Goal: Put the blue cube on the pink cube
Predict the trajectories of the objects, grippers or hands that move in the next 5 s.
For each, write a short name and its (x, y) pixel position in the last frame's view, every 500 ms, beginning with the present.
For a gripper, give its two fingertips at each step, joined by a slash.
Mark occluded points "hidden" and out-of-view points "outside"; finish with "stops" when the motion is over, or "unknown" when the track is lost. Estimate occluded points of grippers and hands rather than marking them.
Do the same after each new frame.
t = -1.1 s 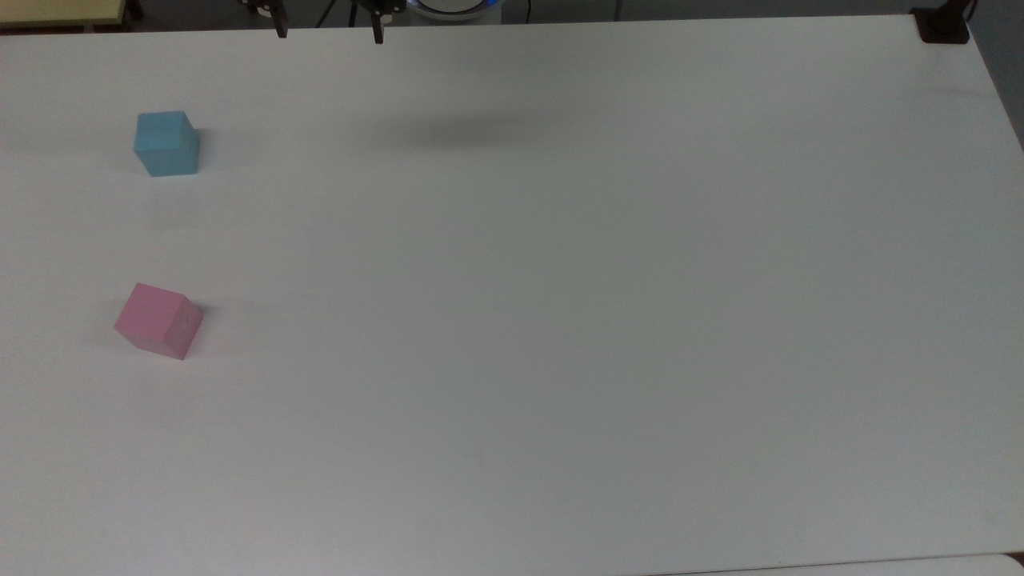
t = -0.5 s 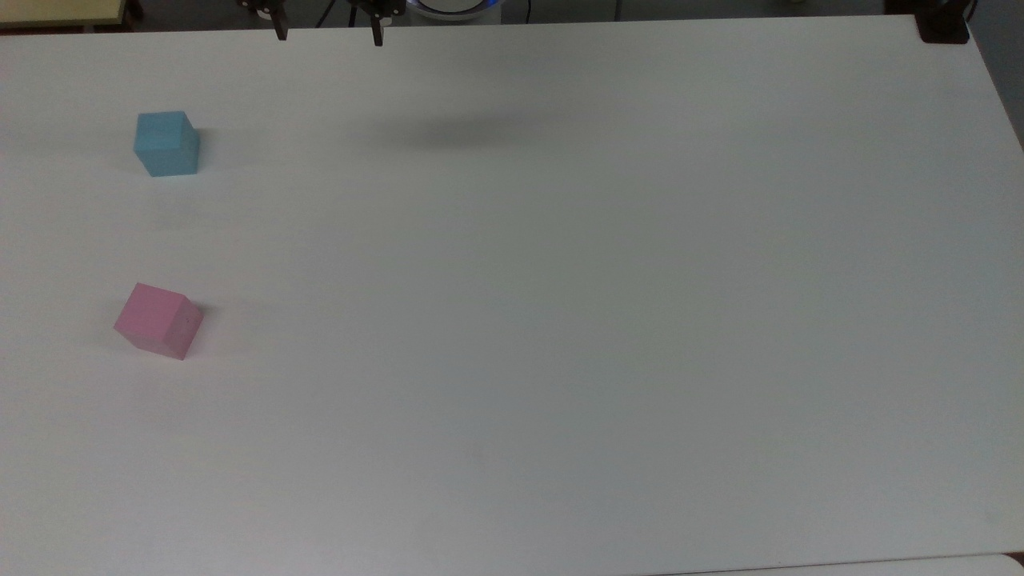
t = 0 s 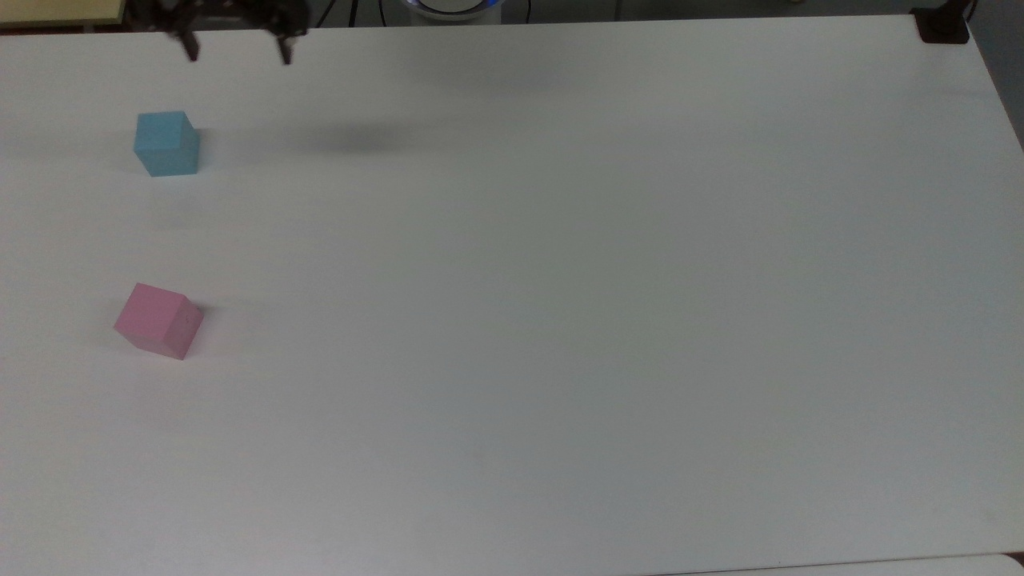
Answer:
blue cube: (166, 144) (166, 144) (166, 144) (166, 144) (160, 146) (121, 157) (112, 232) (121, 310) (146, 293) (154, 288) (166, 267)
pink cube: (158, 322) (158, 322) (158, 322) (158, 322) (158, 322) (158, 322) (158, 322) (161, 320) (191, 302) stops
gripper: (208, 53)/(294, 58) (110, 115)/(187, 120) (127, 137)/(198, 137) (139, 157)/(207, 157) (145, 158)/(188, 156) (98, 164)/(147, 164) (76, 275)/(127, 284) (91, 316)/(139, 327) (121, 297)/(166, 306) (130, 294)/(173, 303) (143, 273)/(186, 280)

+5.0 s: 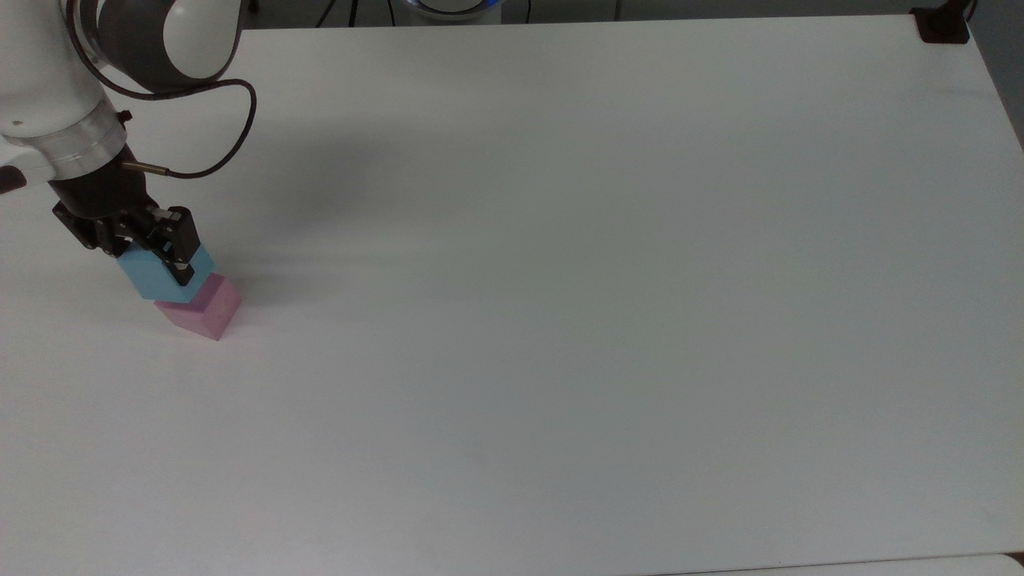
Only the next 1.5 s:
blue cube: (165, 267) (181, 270) (190, 274) (190, 274)
gripper: (142, 273)/(185, 281) (158, 276)/(199, 283) (145, 271)/(211, 283) (116, 214)/(193, 229)

